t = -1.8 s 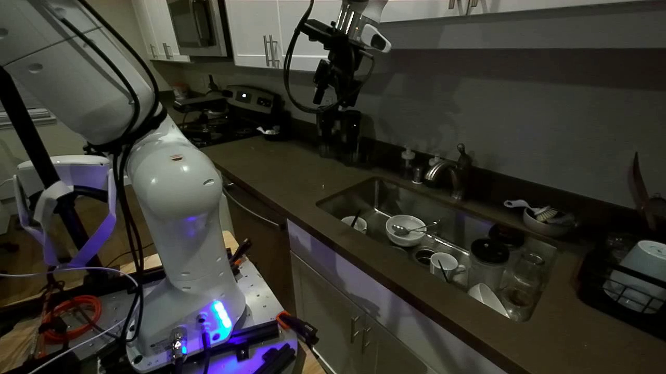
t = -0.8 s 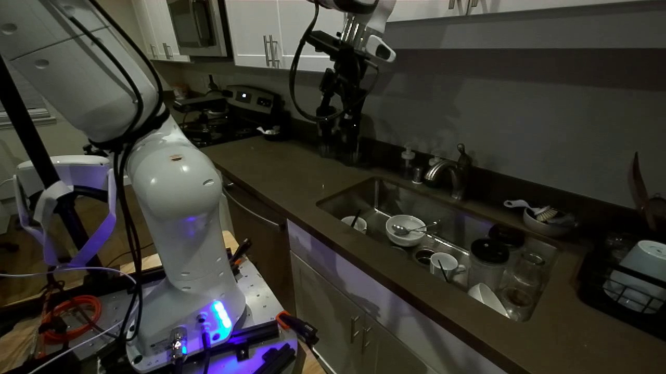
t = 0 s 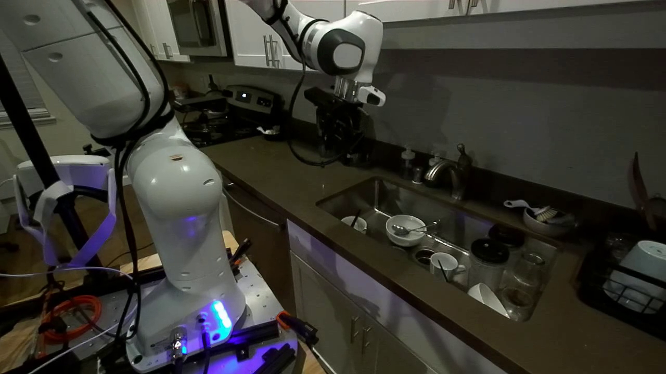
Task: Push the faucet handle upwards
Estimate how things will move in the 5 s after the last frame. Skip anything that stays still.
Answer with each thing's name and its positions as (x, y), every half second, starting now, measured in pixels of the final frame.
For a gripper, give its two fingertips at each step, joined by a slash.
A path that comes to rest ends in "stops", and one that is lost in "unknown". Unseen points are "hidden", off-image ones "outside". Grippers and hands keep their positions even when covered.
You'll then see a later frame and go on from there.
gripper: (345, 164)/(329, 151) (369, 184)/(349, 174) (417, 191)/(392, 185) (455, 171)/(428, 168) (469, 153)/(447, 152) (459, 154)/(450, 153) (453, 156)/(453, 156) (453, 153)/(453, 153) stops

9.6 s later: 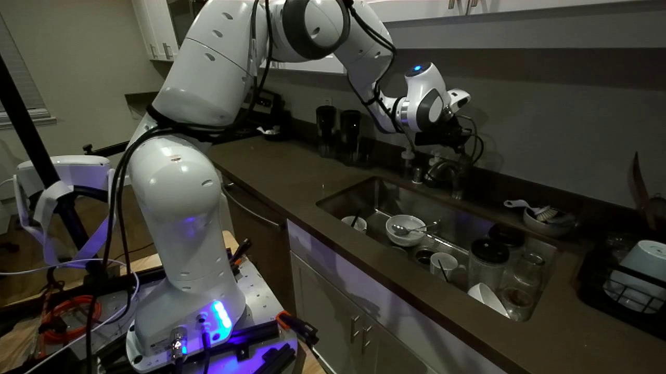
gripper: (459, 152)/(459, 152) (462, 152)/(462, 152) (472, 143)/(472, 143) (476, 139)/(475, 139) (472, 144)/(472, 144) (472, 149)/(472, 149) (471, 156)/(471, 156) (465, 156)/(464, 156) (465, 155)/(465, 155) stops

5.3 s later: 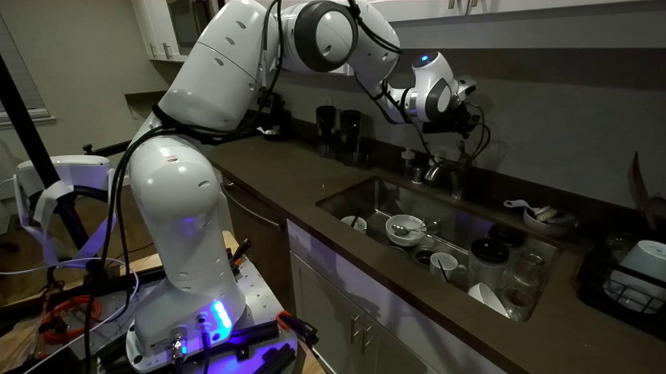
gripper: (467, 137)/(467, 137) (459, 131)/(459, 131) (453, 136)/(453, 136) (452, 142)/(452, 142) (452, 149)/(451, 149) (456, 151)/(455, 151) (457, 151)/(456, 151) (457, 151)/(457, 151) (461, 151)/(460, 151) (467, 149)/(467, 149) (471, 138)/(471, 138)

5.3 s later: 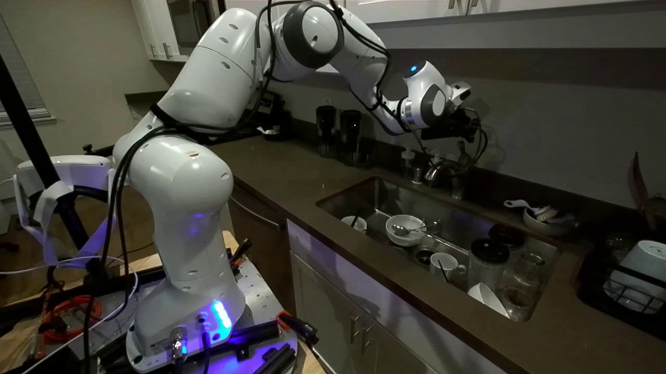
gripper: (472, 141)/(472, 141) (469, 143)/(469, 143) (467, 151)/(467, 151) (463, 154)/(463, 154) (464, 152)/(464, 152) (464, 152)/(464, 152) (465, 150)/(465, 150) (472, 131)/(472, 131) (473, 128)/(472, 128) (478, 129)/(477, 129) (472, 140)/(472, 140)

